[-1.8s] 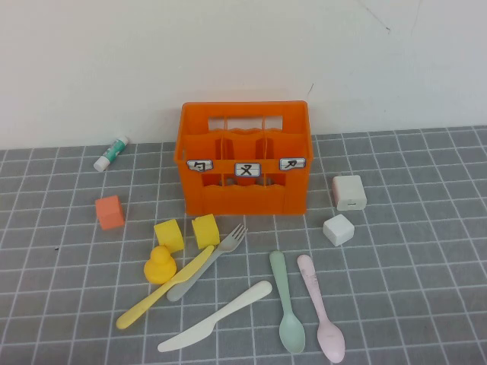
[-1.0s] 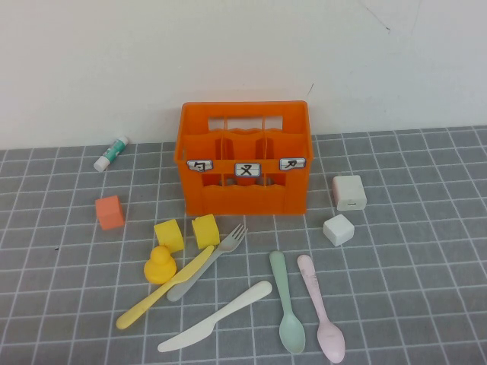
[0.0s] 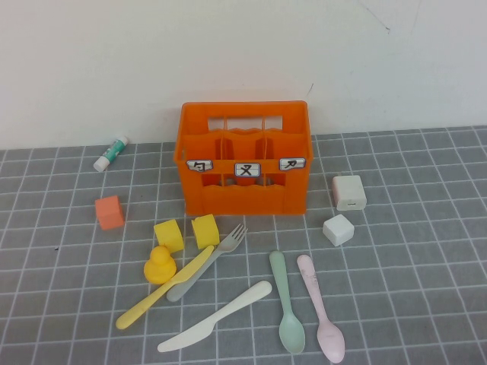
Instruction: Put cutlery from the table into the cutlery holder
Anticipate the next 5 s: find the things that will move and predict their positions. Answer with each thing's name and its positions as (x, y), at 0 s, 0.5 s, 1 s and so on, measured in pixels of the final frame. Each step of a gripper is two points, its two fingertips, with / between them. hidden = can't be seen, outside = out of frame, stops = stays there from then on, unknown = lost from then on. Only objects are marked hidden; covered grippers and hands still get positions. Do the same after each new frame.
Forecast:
yellow plastic knife: (166, 287) (166, 287) (166, 287) (166, 287) (166, 287) (166, 287) (166, 287) (165, 282) (163, 273) (166, 274) (171, 278)
yellow rubber duck: (160, 266) (160, 266) (160, 266) (160, 266) (160, 266) (160, 266) (160, 265) (158, 262) (155, 258) stops
robot's left gripper: outside outside (27, 318)/(27, 318) (108, 283)/(116, 290) (141, 279)/(164, 302) (139, 279)/(161, 301) (142, 286)/(164, 303) (152, 295)/(160, 301) (160, 284)/(166, 289) (151, 218)/(151, 218) (145, 269)/(159, 277)

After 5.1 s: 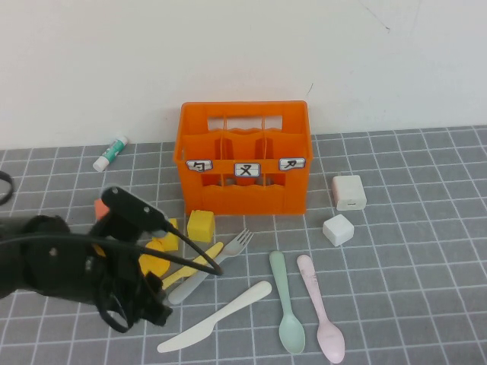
yellow plastic knife: (172, 278) (172, 278) (172, 277) (168, 261) (160, 224) (152, 187) (143, 149) (150, 100) (221, 77) (280, 65) (288, 81)
robot's left gripper: (143, 284)/(162, 297) (152, 286)/(168, 299) (151, 283)/(166, 296) (159, 292)/(167, 297) (144, 284)/(152, 290) (138, 220)/(148, 225) (131, 193)/(142, 196) (149, 136)/(160, 138) (220, 113)/(230, 117) (274, 93)/(283, 97) (280, 107)/(290, 111)

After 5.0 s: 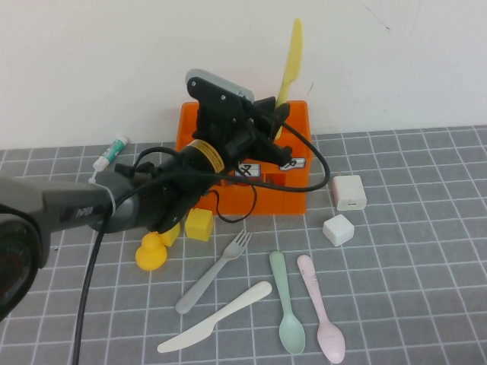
yellow plastic knife: (288, 81) (274, 138) (272, 142) stops
grey plastic fork: (215, 270) (215, 270) (215, 270) (215, 270) (215, 270) (215, 270) (216, 270) (217, 249) (201, 130) (229, 92) (238, 122)
robot's left gripper: (280, 107)/(290, 111) (282, 108)/(298, 116) (211, 130)/(230, 134) (161, 264)/(173, 270) (215, 277)/(233, 301) (205, 263)/(228, 278) (208, 271)/(226, 285) (217, 266)/(224, 272) (199, 148)/(208, 152) (238, 93)/(248, 96) (247, 106)/(256, 108)

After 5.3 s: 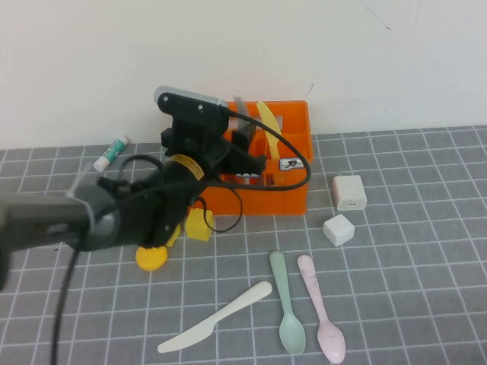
grey plastic fork: (244, 140) (238, 144) (231, 149) stops
white plastic knife: (215, 318) (215, 318) (215, 318) (215, 318) (217, 320) (207, 238) (195, 135) (199, 86) (213, 81) (235, 76) (264, 108)
robot's left gripper: (237, 124)/(260, 129) (155, 178)/(168, 185) (209, 299)/(215, 310) (235, 298)/(251, 323) (240, 309)/(246, 316) (258, 210)/(265, 216) (182, 77)/(192, 77) (201, 73)/(209, 73) (209, 72)/(216, 72) (231, 61)/(239, 62) (287, 68)/(295, 69)

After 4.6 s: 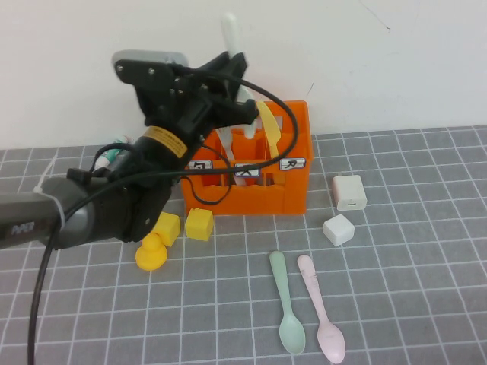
white plastic knife: (240, 76) (271, 116) (295, 148) stops
robot's left gripper: (239, 61)/(247, 61) (293, 81)/(301, 82) (287, 84)/(306, 92) (195, 126)/(196, 126) outside outside outside stops

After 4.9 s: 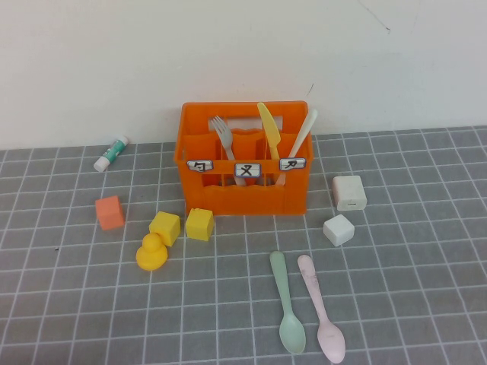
green plastic spoon: (287, 306) (287, 306) (287, 306) (287, 306) (287, 306) (287, 306) (246, 252) (183, 150) (177, 103) (192, 136) (200, 157)
robot's right gripper: outside outside (440, 268)/(442, 266) (308, 253)/(317, 247) (265, 266)/(294, 254) (270, 290)/(294, 279) (256, 290)/(266, 285) (167, 128)/(179, 123) (172, 90)/(183, 84) (171, 111)/(195, 97) (278, 190)/(297, 173)

